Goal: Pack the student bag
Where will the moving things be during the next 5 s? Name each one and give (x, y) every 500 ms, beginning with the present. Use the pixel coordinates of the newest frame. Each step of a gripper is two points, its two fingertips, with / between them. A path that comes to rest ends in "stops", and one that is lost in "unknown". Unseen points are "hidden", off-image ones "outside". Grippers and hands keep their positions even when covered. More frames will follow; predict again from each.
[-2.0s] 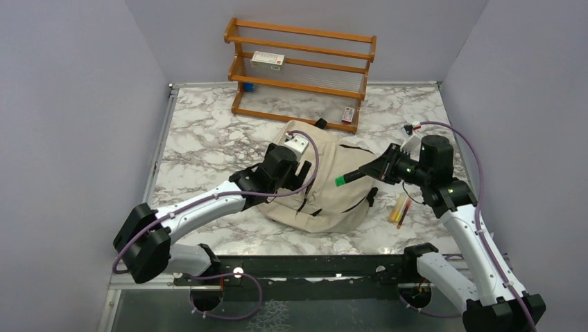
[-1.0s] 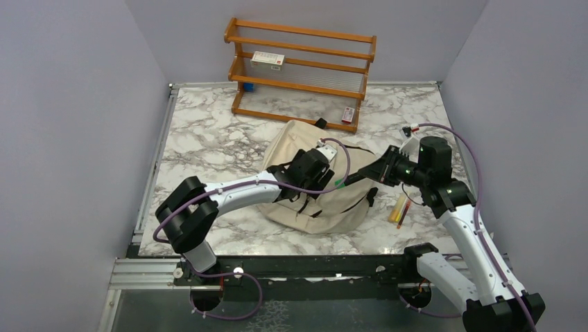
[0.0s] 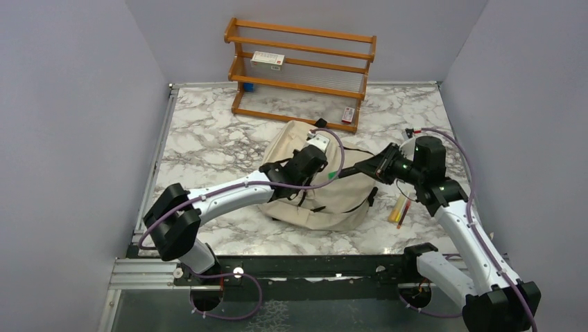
black highlighter with green cap: (345, 172) (338, 165) (331, 165) (326, 168) hidden hidden hidden hidden hidden hidden hidden
robot's left gripper: (304, 171)/(304, 171) (305, 168)/(305, 168) (306, 168)/(306, 168) (307, 169)/(307, 169) (306, 171)/(306, 171) (305, 173)/(305, 173) (303, 175)/(312, 178) stops
robot's right gripper: (357, 165)/(358, 166) (351, 155)/(352, 157) (332, 163)/(333, 164) (313, 168)/(314, 170) (300, 164)/(305, 169) (317, 160)/(326, 165) (363, 167)/(375, 173) (398, 177)/(408, 184) (403, 184)/(410, 189) (397, 187)/(406, 193) (399, 187)/(408, 194)

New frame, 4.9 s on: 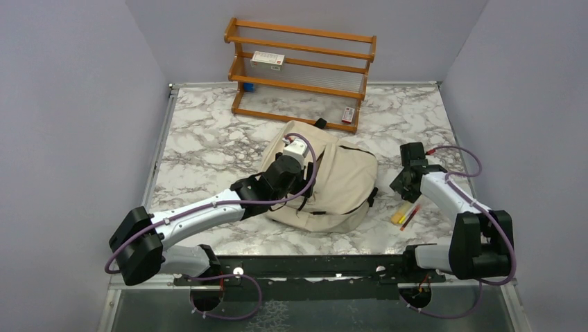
pale orange highlighter: (402, 210) (402, 210) (402, 210) (399, 206) (394, 190) (372, 155) (347, 162) (340, 163) (339, 163) (342, 173) (332, 192)
robot's left gripper: (296, 174)/(315, 180) (299, 174)/(317, 181) (299, 174)/(317, 182) (299, 174)/(317, 182) (298, 173)/(317, 181) (313, 159)/(334, 168) (327, 163)/(346, 171) (336, 168)/(347, 173) (340, 170)/(342, 171) (337, 181)/(338, 182) (325, 199)/(326, 201)
robot's right gripper: (398, 190)/(407, 197) (401, 193)/(410, 202) (398, 200)/(407, 209) (395, 204)/(401, 210) (397, 184)/(401, 188) (368, 151)/(371, 153) (344, 159)/(347, 161) (338, 160)/(340, 162) (338, 159)/(343, 162) (345, 147)/(360, 152) (338, 170)/(351, 165)

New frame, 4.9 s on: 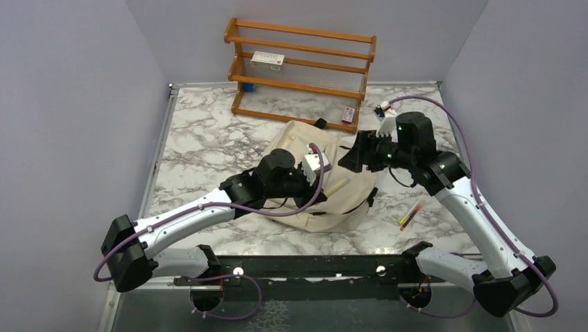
pale orange highlighter: (334, 190) (327, 198) (329, 198) (332, 196) (345, 187) (361, 176) (357, 177) (342, 175) (334, 170) (324, 163) hidden
robot's left gripper: (326, 196)/(327, 198) (321, 203)/(322, 206) (324, 205)/(325, 207) (324, 198)/(327, 210) (309, 174)/(324, 191) (308, 172)/(321, 181) (306, 173)/(312, 176) (308, 174)/(308, 174) (312, 171)/(312, 171) stops
robot's right gripper: (339, 162)/(355, 160) (335, 190)/(342, 185) (335, 194)/(338, 191) (337, 194)/(339, 192) (351, 177)/(355, 176) (369, 171)/(373, 173) (366, 171)/(370, 174) (349, 172)/(352, 176) (339, 165)/(341, 169) (324, 161)/(326, 165) (308, 161)/(310, 165)

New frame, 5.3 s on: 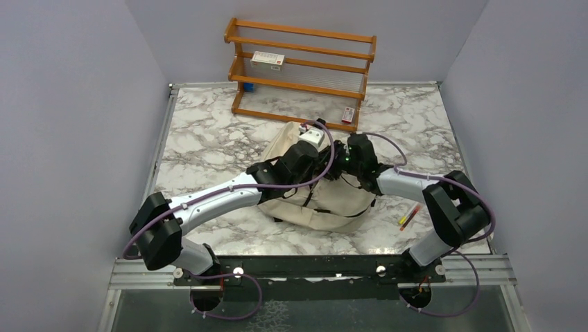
robot's left gripper: (311, 169)/(311, 169) (309, 174)/(309, 174) (310, 175)/(310, 175) (311, 175)/(311, 175) (311, 175)/(311, 175) (311, 175)/(311, 175) (309, 176)/(312, 177) (305, 181)/(316, 185) (311, 181)/(323, 185) stops
robot's right gripper: (307, 162)/(311, 168) (320, 163)/(328, 170) (331, 168)/(337, 171) (321, 165)/(323, 167) (312, 163)/(315, 165) (334, 159)/(341, 162) (370, 175)/(385, 183) (402, 177)/(418, 189) (405, 196)/(417, 206) (403, 202)/(414, 212) (402, 204)/(413, 213)

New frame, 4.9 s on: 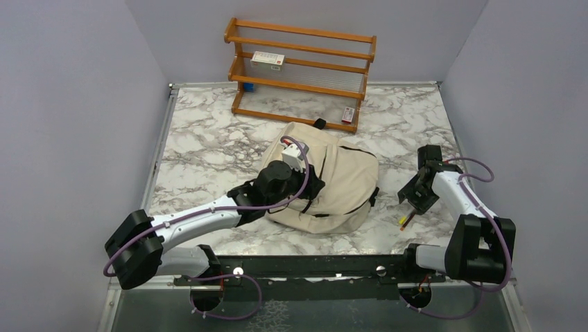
white pen with yellow cap: (412, 211) (411, 210) (406, 205) (398, 178) (380, 157) (348, 165) (335, 170) (334, 172) (331, 168) stops
robot's left gripper: (312, 178)/(324, 182) (311, 176)/(324, 181) (309, 175)/(323, 180) (304, 168)/(319, 173) (301, 159)/(320, 164) (307, 154)/(326, 157) (321, 158)/(338, 161) (335, 161)/(336, 162) (328, 158)/(328, 158) (325, 153)/(325, 153) (331, 155)/(331, 155)
robot's right gripper: (403, 203)/(413, 212) (402, 206)/(411, 215) (400, 207)/(404, 210) (400, 186)/(402, 187) (371, 157)/(372, 157) (340, 170)/(341, 169) (332, 177)/(332, 176) (332, 179)/(332, 178) (336, 178)/(339, 175) (335, 170)/(336, 166) (333, 169)/(334, 167)

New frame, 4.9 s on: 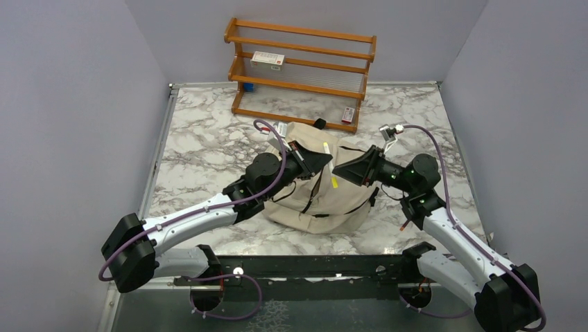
white pen with yellow cap: (331, 165) (333, 163) (338, 164) (352, 176) (357, 181) (356, 184) (351, 188) (340, 185) (335, 183) (331, 176) hidden
robot's left gripper: (330, 155)/(330, 155) (332, 154)/(332, 154) (323, 159)/(336, 157) (313, 172)/(331, 178) (306, 176)/(323, 189) (302, 173)/(317, 186) (305, 176)/(308, 178) (305, 175)/(305, 175) (310, 176)/(310, 176) stops
robot's right gripper: (333, 169)/(334, 167) (332, 169)/(332, 169) (339, 168)/(339, 168) (357, 180)/(357, 180) (358, 185)/(358, 185) (356, 189)/(356, 189) (348, 193)/(348, 193) (334, 189)/(334, 189) (329, 189)/(329, 189) (316, 178)/(316, 178) (302, 172)/(305, 174)

